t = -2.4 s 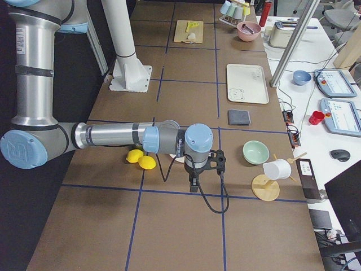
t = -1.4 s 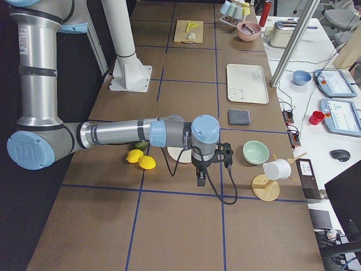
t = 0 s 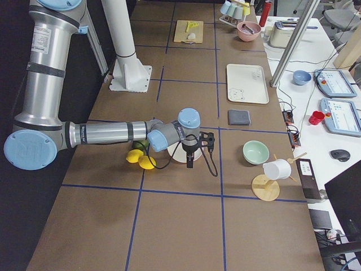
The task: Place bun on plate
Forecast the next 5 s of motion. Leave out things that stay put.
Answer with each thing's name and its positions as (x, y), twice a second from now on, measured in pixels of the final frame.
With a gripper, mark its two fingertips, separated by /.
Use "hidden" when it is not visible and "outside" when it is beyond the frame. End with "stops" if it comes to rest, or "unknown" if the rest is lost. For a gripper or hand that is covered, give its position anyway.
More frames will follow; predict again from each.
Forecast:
round white plate: (186, 148) (186, 148) (186, 148) (186, 148) (186, 148) (186, 145) (189, 129) (195, 107) (201, 86) (196, 80) (192, 78)
robot's right gripper: (192, 150)/(191, 165) (189, 149)/(188, 164) (185, 155)/(184, 169) (183, 155)/(182, 169) (183, 157)/(182, 166) (183, 159)/(183, 160) (186, 148)/(186, 149) (202, 121)/(202, 121) (199, 94)/(199, 95) (192, 86)/(192, 87) (188, 86)/(188, 87)

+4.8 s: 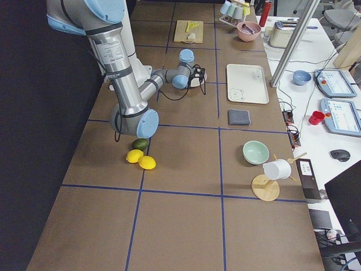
small white bun: (192, 37) (192, 37) (192, 37) (192, 37) (192, 37) (192, 37) (192, 37) (192, 37) (191, 36) (191, 42) (190, 52)
robot's left gripper: outside outside outside/(204, 4) (200, 17)/(201, 22) (194, 28)/(195, 34) (191, 32)/(192, 38) (190, 34)/(191, 39) (190, 35)/(190, 38) (190, 35)/(190, 37) (190, 35)/(190, 36) (192, 42)/(193, 44)
robot's right gripper: (189, 86)/(189, 86) (189, 85)/(188, 88) (193, 79)/(190, 88) (198, 76)/(194, 87) (200, 78)/(199, 89) (200, 78)/(200, 90) (200, 80)/(199, 92) (200, 80)/(199, 92) (200, 80)/(199, 92) (202, 86)/(202, 98) (203, 113)/(206, 128)

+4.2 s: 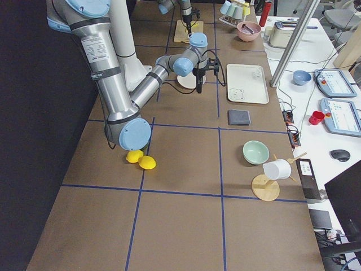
small white bun: (191, 36) (191, 45) (190, 55) (190, 65) (190, 74) (191, 78) stops
robot's left gripper: (190, 35)/(190, 37) (192, 36)/(192, 38) (190, 49)/(190, 51) (187, 66)/(188, 69) (188, 75)/(189, 78) (188, 76)/(189, 81) (189, 71)/(189, 79) (193, 51)/(193, 59) (200, 29)/(199, 36) (206, 8)/(204, 15) outside
robot's right gripper: (200, 81)/(200, 93) (203, 94)/(203, 107) (202, 126)/(205, 142) (196, 161)/(199, 180) (196, 165)/(199, 185) (196, 165)/(200, 185) (197, 165)/(200, 185) stops

